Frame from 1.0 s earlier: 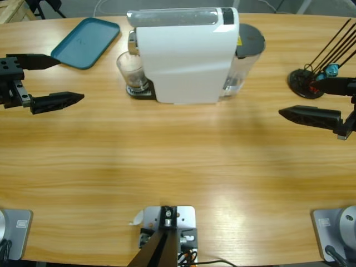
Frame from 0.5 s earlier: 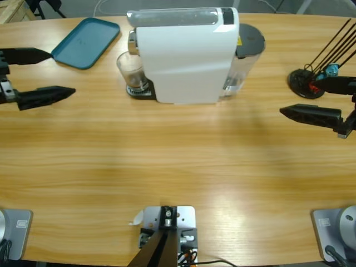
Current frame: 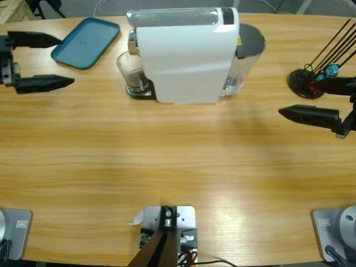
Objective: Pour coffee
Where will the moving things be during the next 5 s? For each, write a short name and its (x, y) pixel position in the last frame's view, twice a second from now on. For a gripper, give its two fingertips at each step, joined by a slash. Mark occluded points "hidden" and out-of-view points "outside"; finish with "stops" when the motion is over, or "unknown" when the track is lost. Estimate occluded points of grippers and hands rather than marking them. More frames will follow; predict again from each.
clear glass cup with coffee: (132, 71) (132, 71) (132, 71) (132, 71) (132, 71) (128, 69) (113, 62) (68, 36) (63, 19) (74, 23) (77, 29)
robot's left gripper: (49, 42)/(57, 81) (84, 42)/(85, 73) (107, 44)/(109, 74) (124, 44)/(126, 75) (126, 54)/(127, 69) (127, 61)/(127, 61) (105, 49)/(105, 49) (52, 24)/(52, 24) (56, 5)/(56, 5) (66, 14)/(66, 14) (69, 20)/(69, 20)
robot's right gripper: (294, 113)/(324, 87) (284, 126)/(312, 101) (286, 122)/(315, 99) (286, 120)/(315, 97) (286, 119)/(315, 96) (286, 119)/(316, 96) (292, 116)/(322, 93) (299, 113)/(329, 89) (298, 113)/(328, 89) (294, 112)/(324, 90) (294, 109)/(325, 88)

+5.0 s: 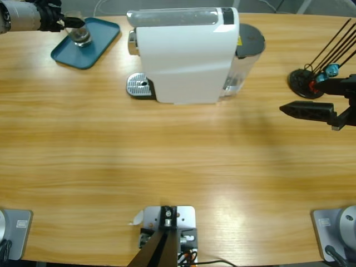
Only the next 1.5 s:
robot's left gripper: (69, 20)/(69, 20) (69, 24)/(69, 24) (59, 28)/(82, 38) outside/(33, 1)
robot's right gripper: (294, 109)/(325, 88) (295, 108)/(325, 88) (295, 108)/(326, 88) (301, 107)/(332, 86)

